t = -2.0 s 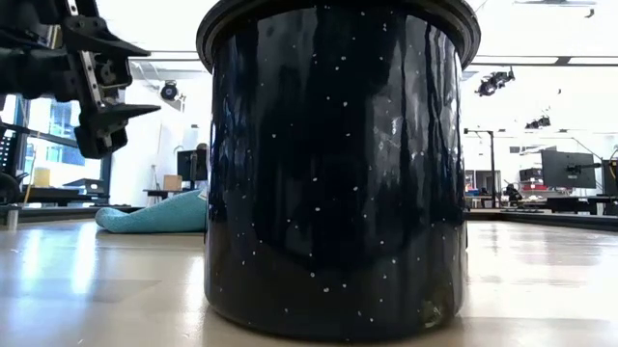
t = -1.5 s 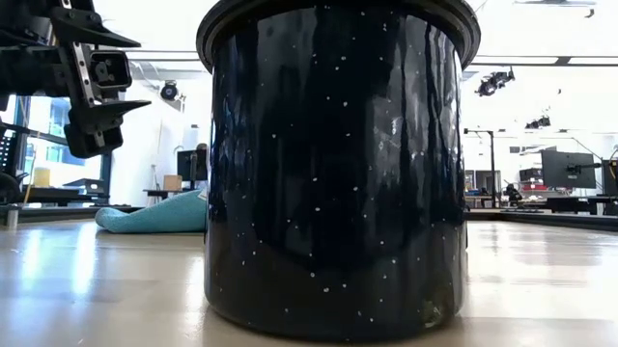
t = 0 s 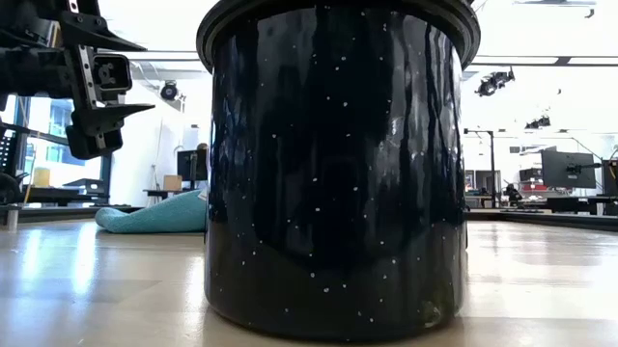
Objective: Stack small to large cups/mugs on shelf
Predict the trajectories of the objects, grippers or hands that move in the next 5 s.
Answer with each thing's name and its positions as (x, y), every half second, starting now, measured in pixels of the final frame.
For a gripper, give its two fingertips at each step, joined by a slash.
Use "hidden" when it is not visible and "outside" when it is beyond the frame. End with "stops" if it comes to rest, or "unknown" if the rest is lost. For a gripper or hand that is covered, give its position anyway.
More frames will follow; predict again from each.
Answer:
left gripper: (147, 49)/(155, 106) (145, 48)/(153, 105) (143, 48)/(151, 105) (141, 53)/(149, 110) (139, 57)/(146, 115) (134, 71)/(140, 128) (138, 76)/(142, 132) (125, 80)/(131, 140) (138, 91)/(142, 143) (135, 89)/(140, 143) (132, 89)/(137, 143)

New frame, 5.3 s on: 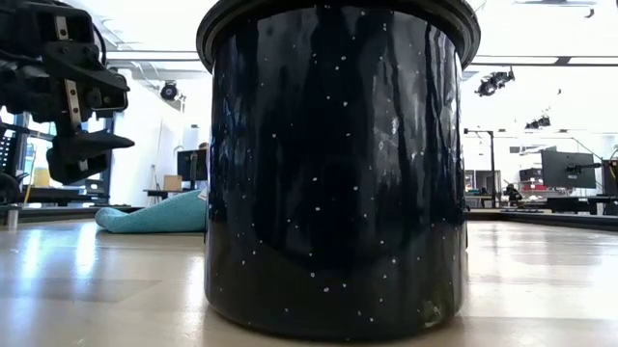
black speckled enamel mug: (336, 162) (336, 162) (336, 162) (336, 162) (338, 161) (341, 161) (360, 160) (394, 159) (386, 162) (367, 164) (367, 164)
left gripper: (130, 89)/(135, 144) (131, 89)/(135, 144) (131, 89)/(135, 144) (131, 90)/(135, 144) (131, 90)/(135, 144) (131, 89)/(135, 144) (131, 89)/(135, 144) (130, 89)/(135, 144) (120, 85)/(125, 142) (111, 81)/(117, 141) (106, 66)/(120, 129)

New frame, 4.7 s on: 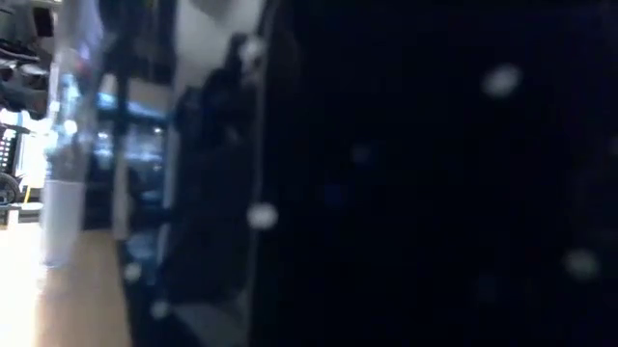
black speckled enamel mug: (367, 164) (367, 164) (367, 164) (367, 164) (367, 164) (344, 164) (357, 164) (380, 164) (369, 164) stops
left gripper: (108, 79)/(116, 141) (105, 57)/(122, 121) (106, 58)/(122, 121) (106, 60)/(122, 125) (100, 66)/(112, 129) (91, 67)/(99, 132) (88, 66)/(94, 133) stops

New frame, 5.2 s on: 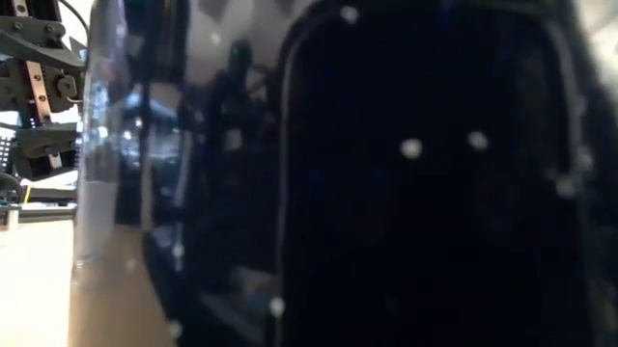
black speckled enamel mug: (369, 164) (369, 164) (368, 164) (368, 163) (368, 163) (383, 163) (427, 162) (392, 160) (366, 144) (378, 75) (390, 18)

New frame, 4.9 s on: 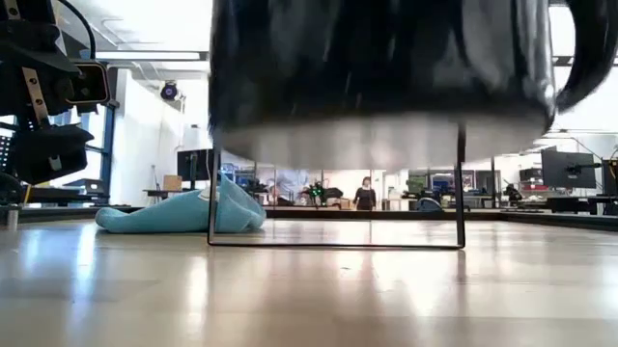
black speckled enamel mug: (388, 19) (395, 11) (403, 3) (406, 0) (387, 12) (375, 21) (367, 28) (359, 36) (349, 44) (345, 47) (345, 54)
left gripper: (82, 71)/(95, 138) (94, 76)/(104, 139) (105, 80)/(114, 141) (120, 86)/(125, 143) (127, 87)/(131, 143) (132, 88)/(134, 142) (135, 89)/(136, 142) (138, 89)/(138, 142) stops
right gripper: outside outside outside outside (388, 13)/(398, 17) (383, 18)/(393, 22) (375, 26)/(384, 30) (366, 34)/(375, 37) (356, 42)/(364, 46) (349, 45)/(357, 48) (346, 52)/(355, 54)

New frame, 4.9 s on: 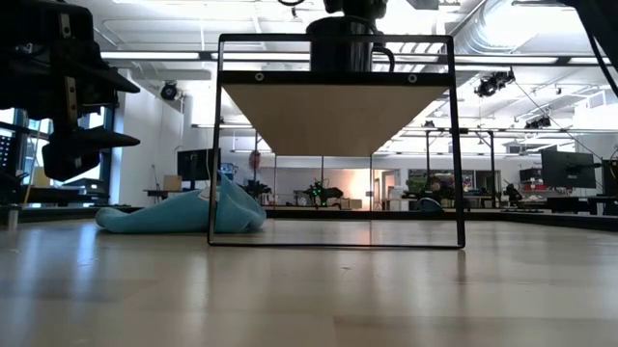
black speckled enamel mug: (345, 53) (349, 55) (353, 57) (363, 55) (363, 58) (358, 61) (351, 63) (344, 65) (342, 71) (340, 77) (337, 81)
right gripper: (346, 51)/(354, 53) (348, 53)/(357, 55) (353, 55)/(361, 57) (363, 53)/(372, 55) (368, 56)/(376, 59) (363, 59)/(371, 62) (356, 61)/(365, 64) (350, 63)/(359, 66) (347, 68)/(356, 71) (345, 74)/(354, 77) (343, 78)/(351, 81)

